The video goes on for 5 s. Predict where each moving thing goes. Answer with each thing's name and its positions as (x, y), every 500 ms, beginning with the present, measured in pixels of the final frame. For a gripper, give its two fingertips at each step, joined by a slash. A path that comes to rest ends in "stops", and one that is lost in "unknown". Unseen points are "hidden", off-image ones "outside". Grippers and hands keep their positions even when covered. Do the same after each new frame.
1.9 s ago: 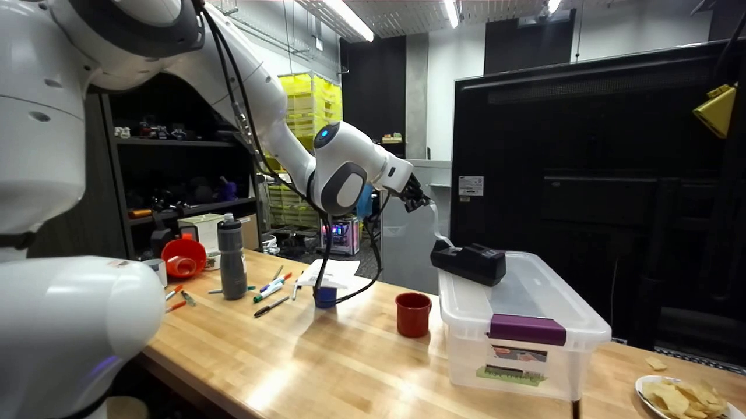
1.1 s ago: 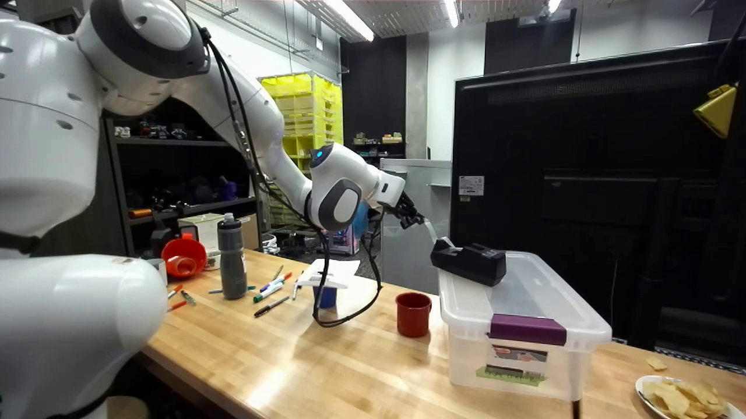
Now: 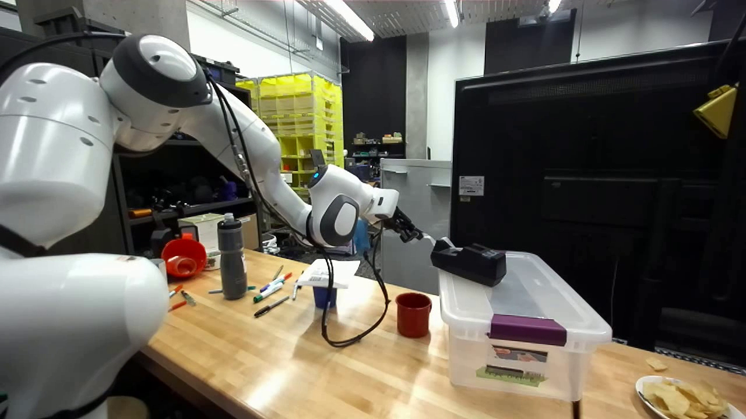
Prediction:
gripper: (421, 235)/(421, 235) (415, 239)/(415, 238) (416, 242)/(416, 242) (420, 248)/(419, 248) (423, 253)/(423, 253) (423, 252)/(423, 252) (421, 253)/(421, 253) (422, 257)/(422, 256) stops

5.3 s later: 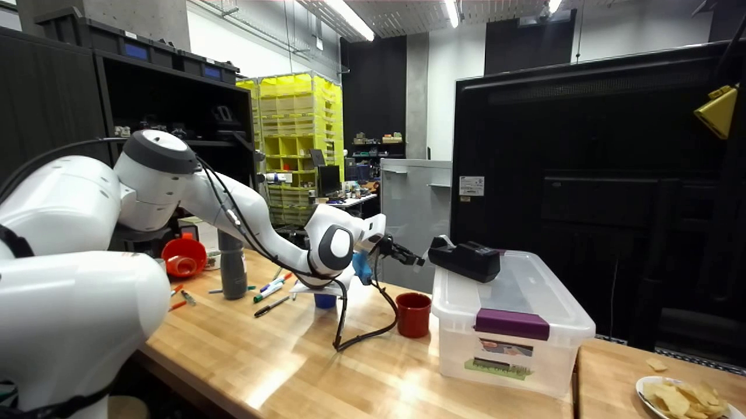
white mailing envelope: (324, 279) (322, 284) (322, 284) (322, 287) (320, 290) (318, 293) (313, 298) stops
gripper: (422, 261)/(422, 261) (416, 262)/(416, 262) (416, 262)/(416, 261) (423, 266)/(423, 266) (427, 269)/(427, 269) (418, 266)/(418, 266) (412, 261)/(412, 261) (412, 258)/(412, 258) (415, 254)/(415, 254) (414, 252)/(413, 252) (408, 247)/(408, 247)

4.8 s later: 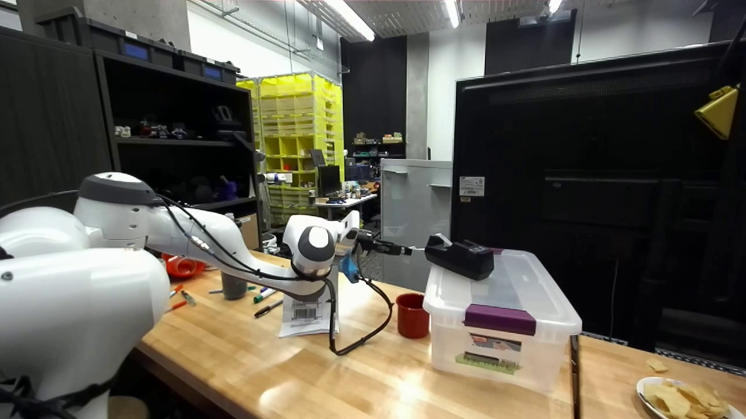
black tape dispenser: (459, 257) (459, 257) (456, 257) (453, 257) (447, 255) (429, 253) (415, 252) (411, 251) (411, 251) (411, 251) (400, 250)
clear plastic bin with purple latch: (498, 317) (498, 317) (496, 315) (493, 314) (490, 312) (472, 306) (456, 301) (452, 300) (452, 300) (452, 300) (440, 298)
strip of translucent tape: (425, 247) (423, 237) (421, 233) (416, 232) (409, 229) (393, 225) (379, 221) (375, 220) (375, 224) (374, 230) (360, 233)
red mug: (414, 314) (414, 314) (413, 314) (411, 314) (407, 314) (393, 313) (381, 312) (378, 312) (378, 312) (378, 312) (367, 312)
gripper: (410, 250)/(410, 250) (403, 240)/(403, 240) (394, 234)/(394, 234) (392, 236)/(392, 236) (385, 229)/(385, 229) (364, 213)/(363, 213) (354, 206)/(353, 206) (352, 205)/(352, 205) (349, 211)/(349, 211) (345, 230)/(345, 230) (337, 237)/(337, 237)

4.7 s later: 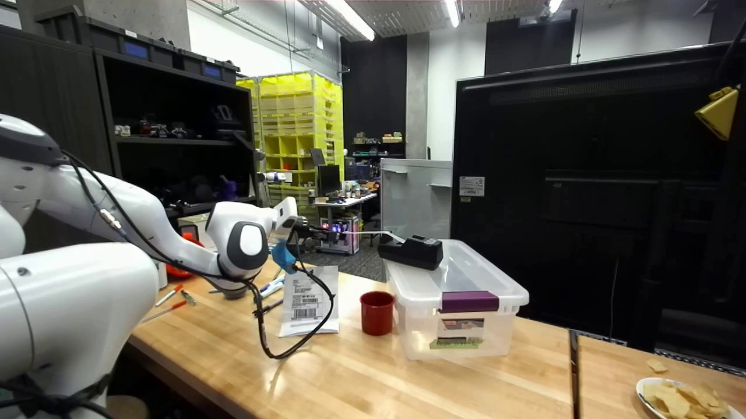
black tape dispenser: (411, 251) (390, 249) (383, 248) (378, 247) (373, 247) (369, 247) stops
clear plastic bin with purple latch: (452, 300) (429, 296) (423, 294) (418, 293) (413, 292) (408, 291) stops
strip of translucent tape: (372, 233) (349, 234) (345, 238) (342, 242) (339, 246) stops
red mug: (378, 312) (358, 312) (353, 312) (349, 311) (345, 311) (339, 312) stops
white mailing envelope: (310, 301) (310, 301) (307, 304) (303, 307) (299, 311) (293, 317) stops
gripper: (345, 236)/(345, 236) (326, 242)/(326, 242) (328, 254)/(328, 254) (332, 266)/(332, 266) (328, 274)/(328, 274) (324, 277)/(324, 278) (323, 263)/(322, 263) (324, 245)/(323, 245) (325, 236)/(325, 236) (324, 236)/(324, 236) (328, 259)/(328, 259)

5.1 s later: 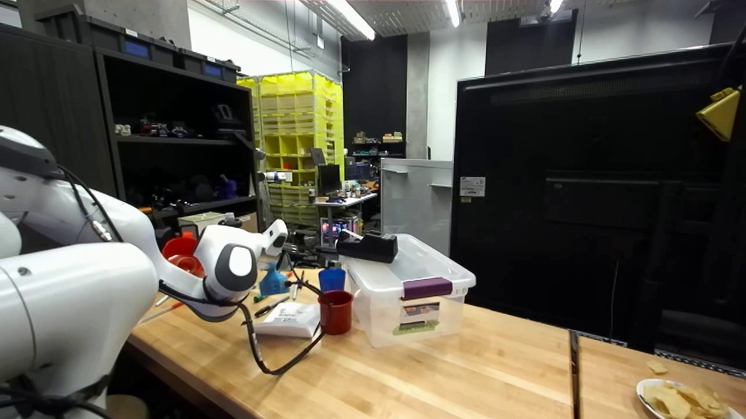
red mug: (336, 312) (336, 312) (336, 312) (327, 313) (321, 321) stops
gripper: (334, 266)/(334, 266) (347, 265)/(347, 265) (358, 281)/(358, 281) (348, 294)/(348, 294) (334, 301)/(333, 301) (324, 303)/(323, 303) (315, 306)/(315, 306) (301, 311)/(301, 311) (278, 310)/(278, 310) (275, 289)/(275, 289) (318, 246)/(308, 246)

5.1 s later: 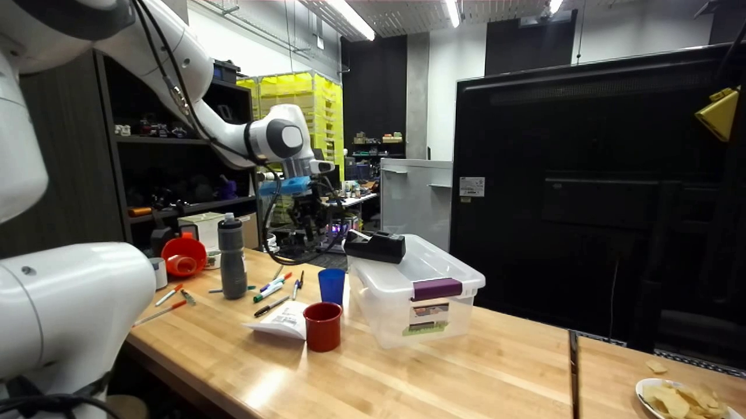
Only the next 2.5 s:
gripper: (325, 238)/(315, 238) (361, 177)/(342, 174) (364, 169)/(345, 165) stops

